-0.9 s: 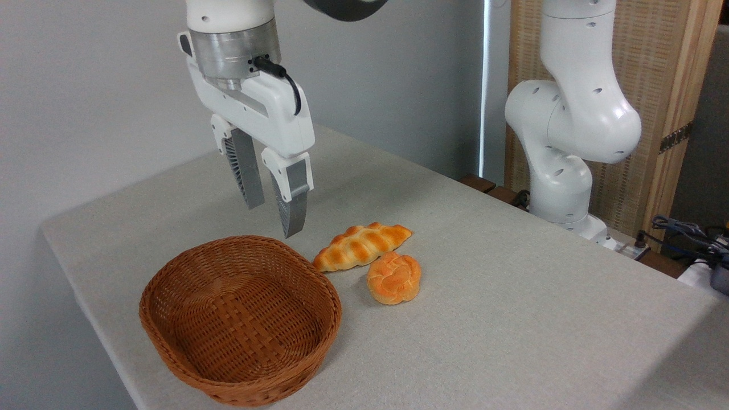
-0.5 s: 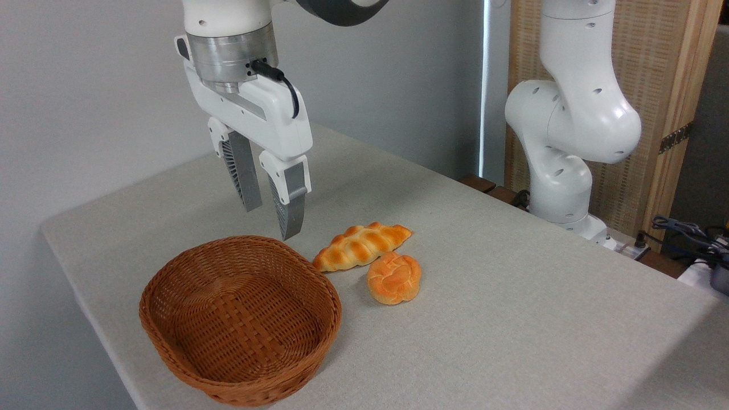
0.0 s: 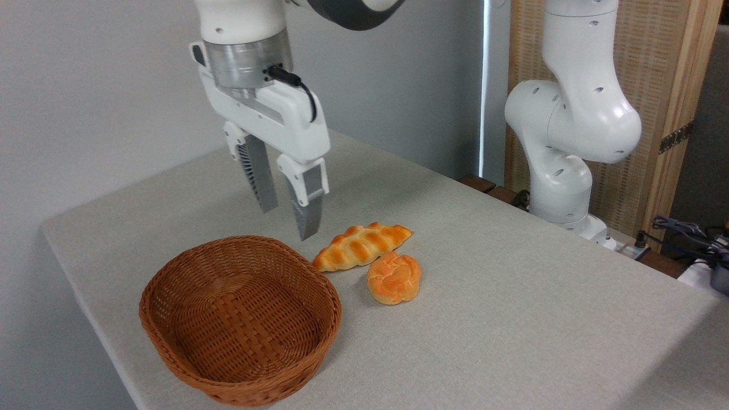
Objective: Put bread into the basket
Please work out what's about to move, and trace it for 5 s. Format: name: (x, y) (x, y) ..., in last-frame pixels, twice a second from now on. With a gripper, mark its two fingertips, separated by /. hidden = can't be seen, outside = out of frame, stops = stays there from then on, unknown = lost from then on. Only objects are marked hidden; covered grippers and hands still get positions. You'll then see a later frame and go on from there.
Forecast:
round bread roll: (394, 278) (394, 278) (394, 278) (394, 277) (393, 276) (393, 276) (373, 255) (321, 242) (250, 252) (236, 285) (243, 312)
robot gripper: (270, 210)/(309, 237) (311, 211)/(345, 239) (371, 235)/(406, 264) (376, 245)/(406, 270) (380, 256)/(406, 276) (385, 266)/(406, 282) (366, 246)/(384, 261) (316, 233)/(333, 247) (248, 242)/(264, 256) (229, 256)/(246, 277) (221, 251)/(244, 285)

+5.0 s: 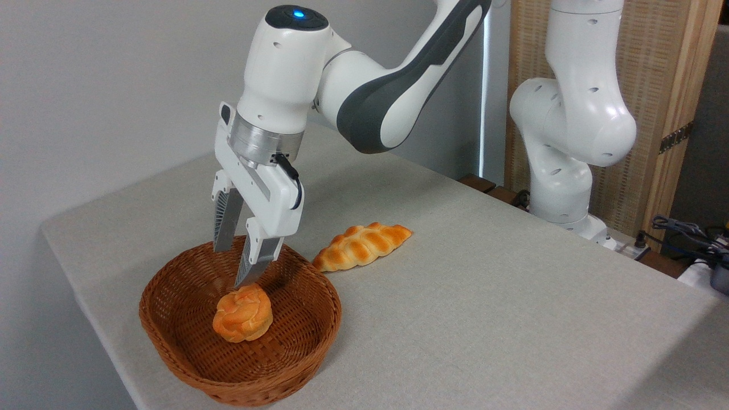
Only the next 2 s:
robot gripper: (221, 251)/(244, 285) (230, 214)/(257, 254) (278, 186)/(314, 215) (271, 185)/(308, 212) (263, 185)/(301, 209)

